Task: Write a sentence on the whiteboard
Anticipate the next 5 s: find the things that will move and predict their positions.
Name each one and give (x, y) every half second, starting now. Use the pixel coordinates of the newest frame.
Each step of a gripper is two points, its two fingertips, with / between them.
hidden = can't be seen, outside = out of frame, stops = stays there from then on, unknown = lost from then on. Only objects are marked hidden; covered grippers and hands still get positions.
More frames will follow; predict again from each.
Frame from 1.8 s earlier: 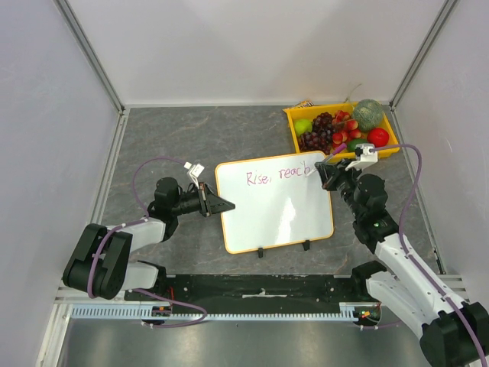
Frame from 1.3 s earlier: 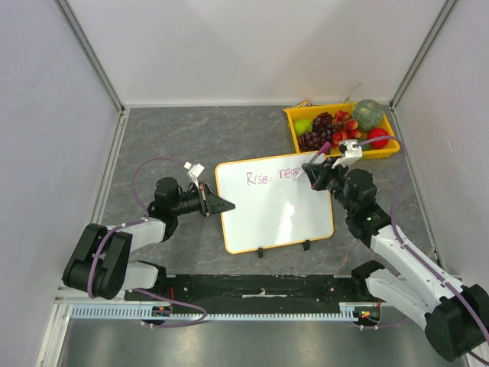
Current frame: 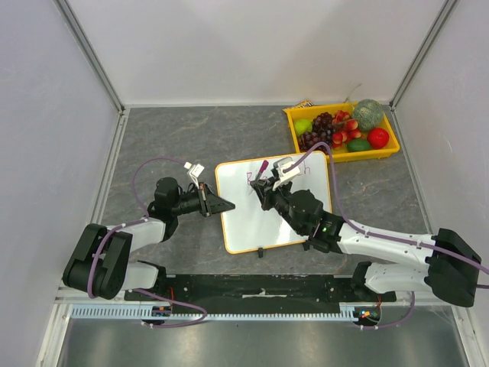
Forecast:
white marker with magenta cap: (258, 177) (258, 177) (258, 179) (259, 182) (262, 185) (267, 181) (271, 174) (265, 172) (262, 169) (263, 173) (264, 177)
robot's left gripper: (233, 205)/(233, 205) (233, 205)/(233, 205) (233, 205)/(233, 205) (233, 206)/(233, 206) (233, 205)/(233, 205) (218, 202)/(229, 204) (200, 186)/(216, 190) (247, 190)/(257, 199) (256, 196)/(256, 196) (250, 199)/(250, 199) (253, 205)/(253, 205)
robot's right gripper: (254, 180)/(254, 180) (253, 180)/(253, 180) (254, 182)/(254, 182) (256, 184)/(256, 184) (258, 189)/(258, 189) (261, 184)/(261, 184) (264, 178)/(264, 178) (257, 181)/(257, 181) (255, 181)/(256, 179) (260, 182)/(267, 168) (260, 183)/(259, 177)

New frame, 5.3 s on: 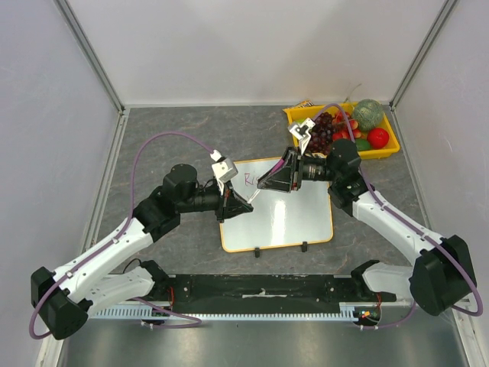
white marker with magenta cap: (266, 180) (267, 180) (270, 179) (275, 175) (274, 180) (272, 183) stops
robot's left gripper: (252, 207)/(252, 207) (252, 207)/(252, 207) (235, 192)/(250, 206) (201, 197)/(217, 196) (228, 199)/(232, 200) (232, 204)/(232, 204) stops
robot's right gripper: (259, 185)/(259, 182) (256, 188)/(256, 187) (259, 186)/(259, 185) (269, 177)/(269, 176) (271, 177)/(272, 176) (262, 189)/(263, 188) (263, 184)/(264, 184) (258, 189)/(259, 188) stops

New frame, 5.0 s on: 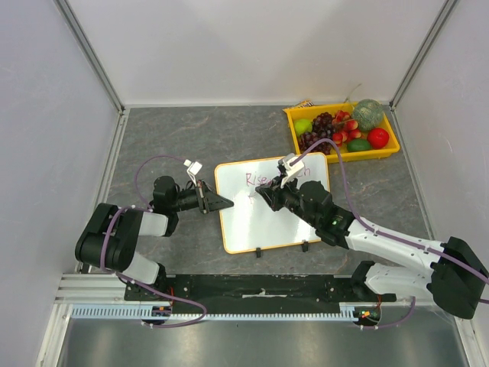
white marker with magenta cap: (271, 183) (272, 188) (272, 191) (272, 194) (272, 194) (272, 193) (273, 191) (274, 190) (275, 191) (278, 194) (279, 190)
robot's right gripper: (258, 187)/(260, 186) (259, 189)/(260, 189) (259, 193)/(261, 192) (260, 198)/(261, 197) (261, 197)/(262, 196) (260, 195)/(262, 194) (260, 192)/(262, 191) (263, 189)/(264, 188) (264, 194)/(265, 193) (267, 197)/(268, 196) (268, 189)/(270, 189)

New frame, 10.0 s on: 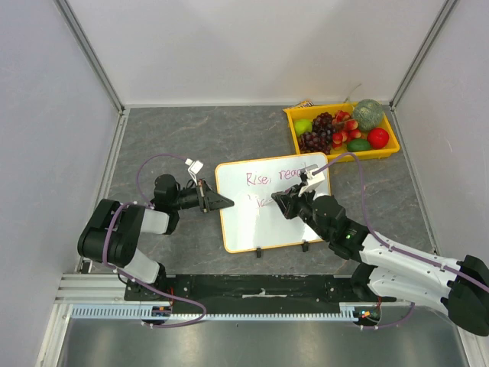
white marker with magenta cap: (284, 193) (285, 189) (286, 193) (285, 198) (284, 202) (284, 199) (293, 182) (289, 180) (289, 180) (289, 186) (290, 189)
robot's right gripper: (275, 193)/(276, 193) (275, 188)/(276, 188) (275, 193)/(276, 192) (276, 199)/(277, 199) (272, 204)/(273, 204) (273, 201)/(274, 200) (283, 181)/(285, 181) (279, 181)/(280, 180) (280, 180)/(281, 179) (280, 187)/(282, 187) (281, 193)/(282, 192)

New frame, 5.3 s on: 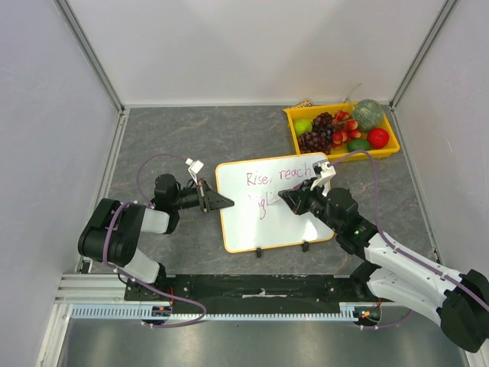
white marker with magenta cap: (290, 190) (291, 186) (293, 185) (295, 191) (296, 189) (297, 188) (297, 189) (298, 189) (301, 187) stops
robot's right gripper: (281, 192)/(282, 191) (282, 186)/(283, 186) (284, 185)/(285, 185) (285, 193)/(287, 192) (287, 190)/(288, 190) (287, 188)/(288, 188) (288, 189)/(290, 188) (288, 189)/(290, 188) (293, 187)/(294, 187) (289, 181)/(290, 181) (288, 189)/(289, 189)

